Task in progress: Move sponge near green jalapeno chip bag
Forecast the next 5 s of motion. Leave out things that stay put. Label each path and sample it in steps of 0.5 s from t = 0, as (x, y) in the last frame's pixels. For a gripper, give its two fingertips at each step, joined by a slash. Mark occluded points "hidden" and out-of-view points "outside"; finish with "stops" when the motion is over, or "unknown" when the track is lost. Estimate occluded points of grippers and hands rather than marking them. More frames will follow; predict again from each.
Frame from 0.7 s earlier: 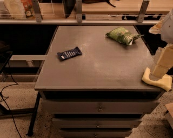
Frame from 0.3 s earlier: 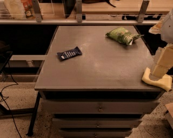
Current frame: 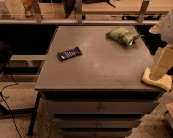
yellow sponge: (157, 79) (157, 79) (157, 79) (157, 79) (157, 79) (157, 79) (157, 79) (157, 79) (156, 77) (154, 74) (150, 66)
robot gripper: (150, 31)/(154, 78) (154, 42)/(160, 86) (156, 48)/(163, 89) (157, 52)/(163, 90) (155, 55)/(162, 90) (153, 59)/(161, 91) (152, 63)/(158, 91) (151, 68)/(156, 87) (151, 68)/(156, 83) (150, 67)/(154, 79) (146, 59)/(150, 70)

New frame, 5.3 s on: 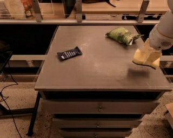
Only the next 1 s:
yellow sponge: (146, 59) (138, 49) (131, 44)
robot gripper: (143, 53)/(146, 64) (136, 44)/(138, 54) (130, 38)/(131, 48)

